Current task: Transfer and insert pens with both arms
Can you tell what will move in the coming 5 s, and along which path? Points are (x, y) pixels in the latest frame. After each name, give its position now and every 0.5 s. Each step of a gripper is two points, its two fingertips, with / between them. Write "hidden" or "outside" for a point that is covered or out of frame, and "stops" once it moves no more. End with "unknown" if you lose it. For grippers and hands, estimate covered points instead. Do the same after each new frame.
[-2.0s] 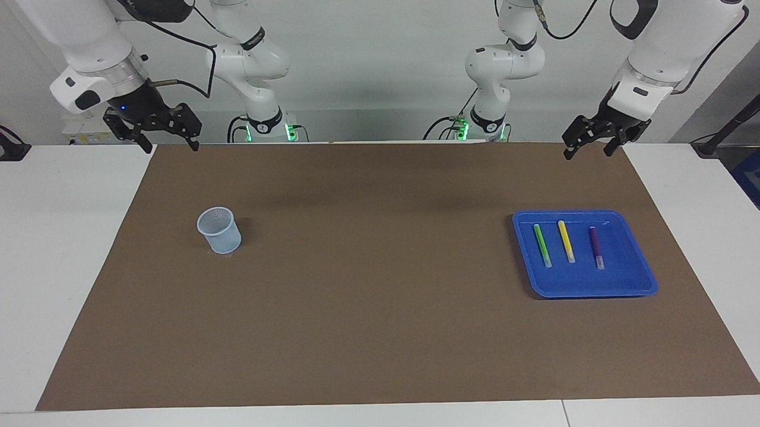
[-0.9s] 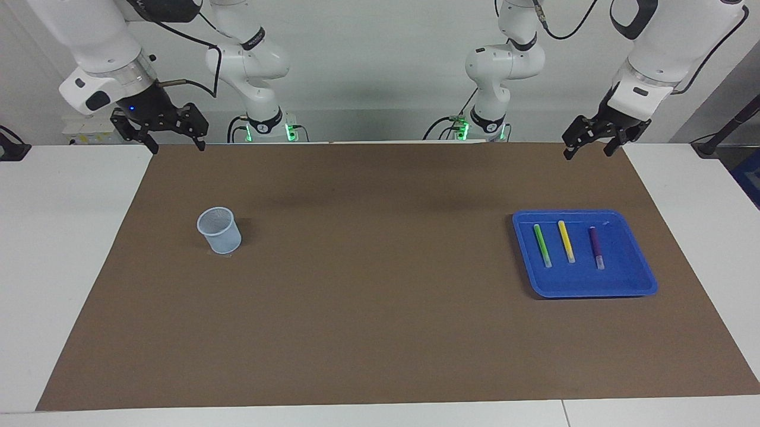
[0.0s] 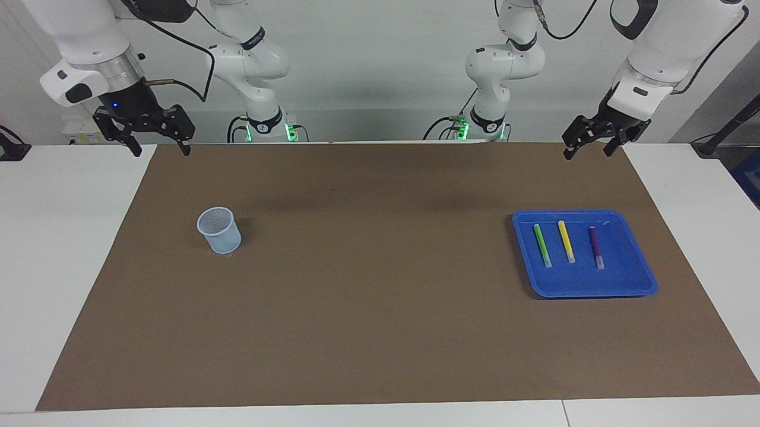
robot's left gripper: (569, 156)/(607, 152) (569, 156)/(606, 152) (567, 163)/(603, 159) (561, 171)/(596, 167) (558, 182)/(592, 177) (553, 196)/(586, 191) (555, 215)/(587, 210) (549, 221)/(580, 217) (546, 222)/(578, 219) (544, 231)/(575, 228) (546, 243)/(575, 241)
robot's right gripper: (140, 153)/(185, 153) (148, 154)/(195, 149) (167, 152)/(212, 144) (218, 168)/(258, 162) (266, 176)/(300, 171) (302, 186)/(334, 183) (324, 195)/(352, 193) stops

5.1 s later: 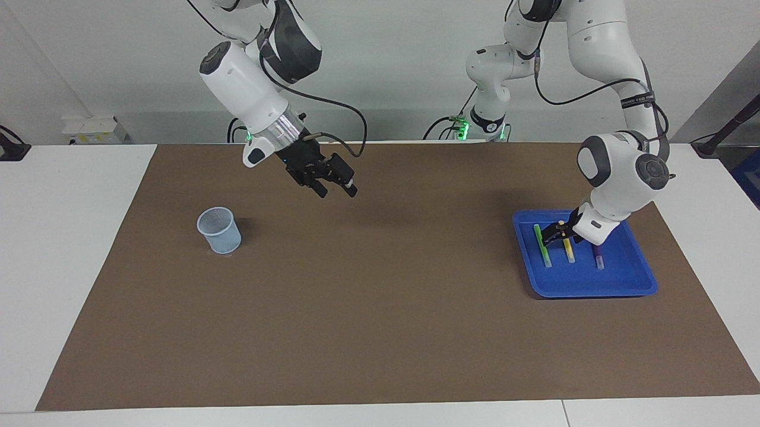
green pen: (543, 246) (543, 246) (543, 246) (540, 246) (539, 246) (547, 240) (547, 227) (531, 209) (508, 192) (501, 186) (494, 178)
robot's left gripper: (546, 244)/(575, 241) (534, 252)/(563, 250) (530, 252)/(555, 251) (536, 253)/(546, 253) (539, 253)/(544, 253) (550, 248)/(555, 247) (551, 233)/(555, 230) (535, 218)/(536, 213) (514, 200)/(514, 195) (505, 193)/(505, 187) (499, 184)/(498, 178)
robot's right gripper: (326, 196)/(354, 194) (326, 196)/(354, 194) (326, 196)/(354, 194) (326, 196)/(354, 194) (326, 195)/(353, 195) (327, 195)/(353, 195) (335, 192)/(358, 192) (388, 177)/(411, 172) (421, 162)/(446, 153) (450, 169)/(477, 158) (468, 177)/(495, 167)

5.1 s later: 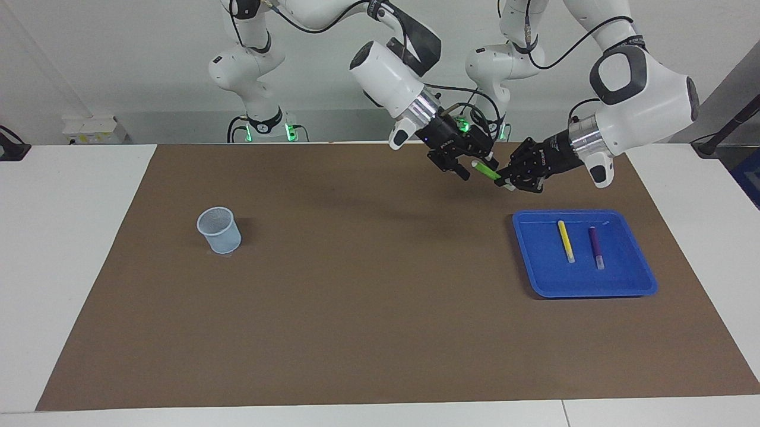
green pen: (493, 177) (490, 176) (490, 174) (490, 173) (480, 178) (460, 188) (416, 193) (308, 198) (212, 208) (209, 215) (217, 228)
robot's left gripper: (498, 184)/(498, 178) (496, 183)/(495, 177) (496, 182)/(496, 176) (497, 182)/(497, 176) (495, 185)/(494, 163) (500, 179)/(507, 164) (526, 179)/(542, 175) (556, 194)/(576, 194) (573, 210)/(594, 211) (572, 231)/(593, 233) (575, 246)/(596, 247)
robot's right gripper: (470, 178)/(496, 168) (477, 177)/(496, 170) (482, 177)/(492, 174) (484, 177)/(489, 175) (483, 179)/(489, 177) (460, 193)/(466, 190) (417, 198)/(423, 195) (313, 207)/(320, 204) (207, 215)/(213, 212) (208, 218)/(214, 215) (203, 225)/(219, 219)

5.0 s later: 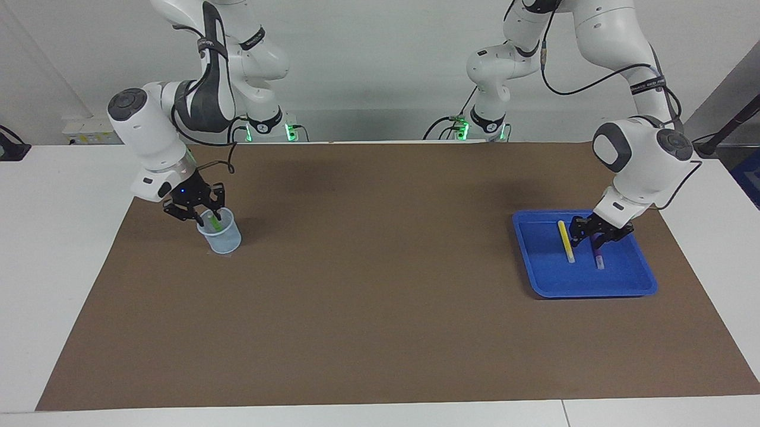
yellow pen: (566, 242) (566, 242) (566, 242) (566, 242) (568, 240) (565, 233) (551, 223) (527, 204) (504, 195) (493, 181) (484, 171)
robot's left gripper: (575, 246)/(596, 247) (570, 256)/(590, 257) (563, 253)/(582, 255) (566, 252)/(579, 253) (570, 251)/(576, 251) (572, 243)/(577, 242) (558, 236)/(561, 233) (535, 215)/(535, 210) (509, 205)/(509, 199) (499, 190)/(497, 184) (490, 178)/(489, 172)
robot's right gripper: (203, 225)/(219, 219) (197, 221)/(229, 209) (256, 209)/(292, 196) (316, 200)/(349, 192) (352, 198)/(381, 193) (377, 200)/(404, 198) (381, 198)/(407, 196) (382, 199)/(407, 197) (417, 181)/(443, 173) (444, 170)/(473, 157) (456, 184)/(487, 170)

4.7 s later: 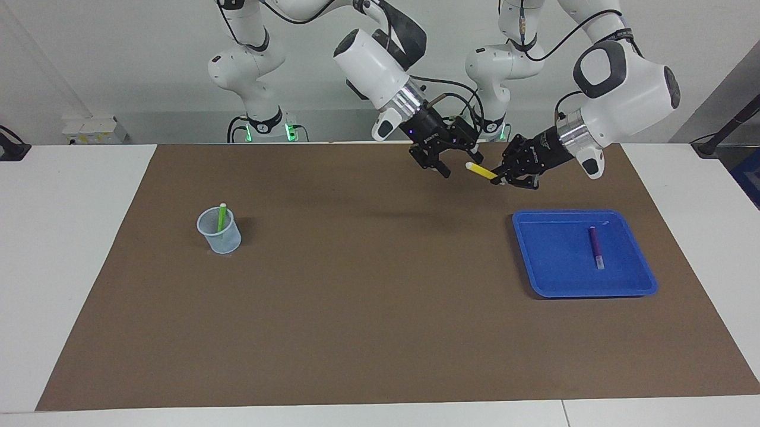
yellow pen: (488, 174) (481, 169) (481, 168) (480, 167) (480, 166) (479, 166) (479, 166) (467, 170) (415, 180) (315, 190) (220, 202)
robot's left gripper: (494, 183)/(493, 177) (489, 176)/(488, 170) (489, 176)/(488, 170) (489, 175)/(488, 169) (488, 175)/(487, 169) (487, 174)/(485, 168) (486, 174)/(485, 168) (485, 177)/(481, 160) (482, 171)/(484, 158) (504, 170)/(517, 166) (540, 176)/(561, 175)
robot's right gripper: (450, 175)/(481, 162) (459, 182)/(491, 169) (465, 179)/(491, 169) (469, 179)/(489, 171) (467, 173)/(481, 168) (470, 172)/(478, 169) (471, 172)/(477, 169) (464, 177)/(470, 175) (422, 189)/(428, 187) (314, 199)/(321, 196) (219, 214)/(226, 211)

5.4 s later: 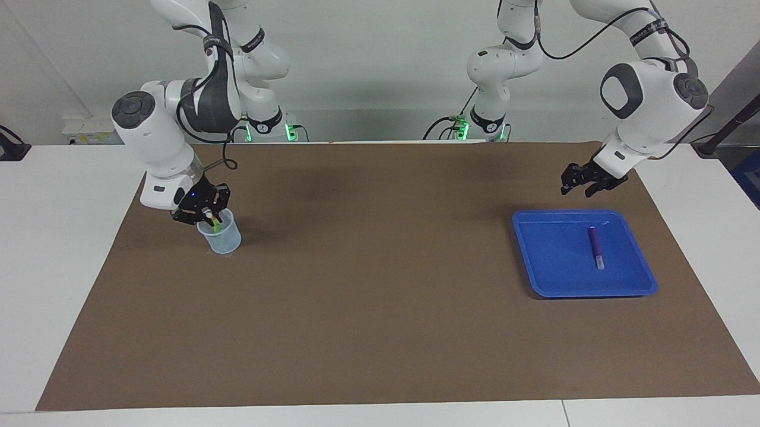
purple pen: (596, 248) (596, 248) (596, 248) (596, 248) (596, 248) (596, 248) (597, 241) (572, 221) (544, 197) (516, 177) (493, 170)
robot's left gripper: (565, 192)/(587, 194) (579, 214)/(602, 215) (584, 233)/(608, 236) (589, 242)/(610, 245) (590, 249)/(607, 251) (596, 251)/(602, 252) (596, 244)/(601, 244) (570, 228)/(573, 225) (546, 203)/(547, 199) (516, 178)/(515, 173) (493, 175)/(490, 170)
robot's right gripper: (212, 225)/(219, 221) (212, 231)/(225, 225) (224, 226)/(247, 216) (287, 212)/(311, 202) (323, 201)/(352, 183) (349, 205)/(381, 181) (337, 212)/(368, 194) (367, 201)/(394, 184) (396, 202)/(424, 186) (424, 202)/(450, 187) (457, 188)/(485, 171)

